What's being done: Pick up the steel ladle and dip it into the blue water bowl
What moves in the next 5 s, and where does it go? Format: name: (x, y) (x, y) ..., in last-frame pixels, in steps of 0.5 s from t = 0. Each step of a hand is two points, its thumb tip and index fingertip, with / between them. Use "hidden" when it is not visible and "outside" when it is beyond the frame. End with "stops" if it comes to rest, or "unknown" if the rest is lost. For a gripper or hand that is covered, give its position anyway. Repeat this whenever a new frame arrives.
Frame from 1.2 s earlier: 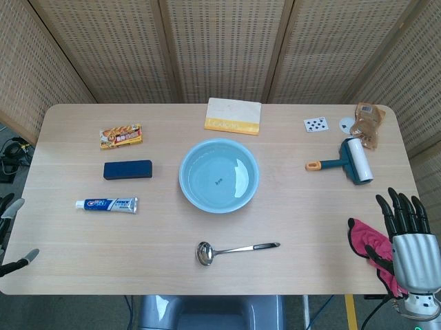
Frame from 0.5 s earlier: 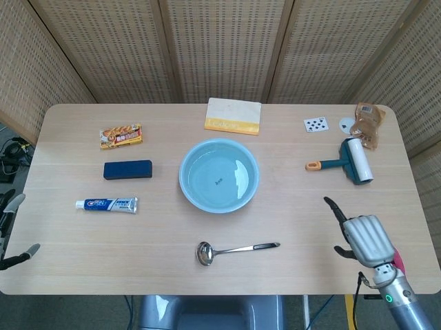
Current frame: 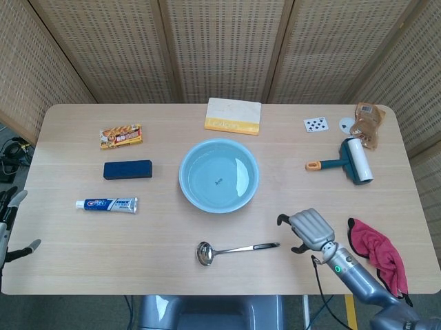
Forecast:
steel ladle: (230, 251) (230, 251) (230, 251) (230, 251) (230, 252) (231, 252) (236, 250) (241, 242) (242, 233) (236, 208) (238, 183)
right robot hand: (292, 250)/(278, 223) (270, 250)/(263, 234) (264, 252)/(258, 240) (260, 252)/(255, 242) (260, 251)/(256, 243) (261, 250)/(258, 244) (266, 246)/(263, 241) (274, 242)/(271, 236) (277, 234)/(275, 227) (271, 211)/(269, 204) (268, 186)/(266, 179)

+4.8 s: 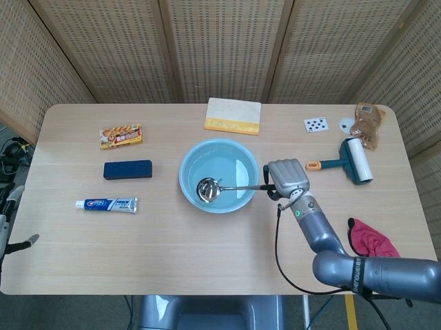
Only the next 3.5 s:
steel ladle: (236, 188) (243, 173) (249, 171) (246, 175) (242, 179) (242, 181) (244, 173) (246, 170)
right robot hand: (268, 191)/(267, 184) (269, 175)/(266, 169) (269, 168)/(265, 164) (268, 170)/(265, 165) (266, 177)/(262, 172) (265, 181)/(261, 175) (270, 176)/(266, 170) (274, 172)/(271, 166)

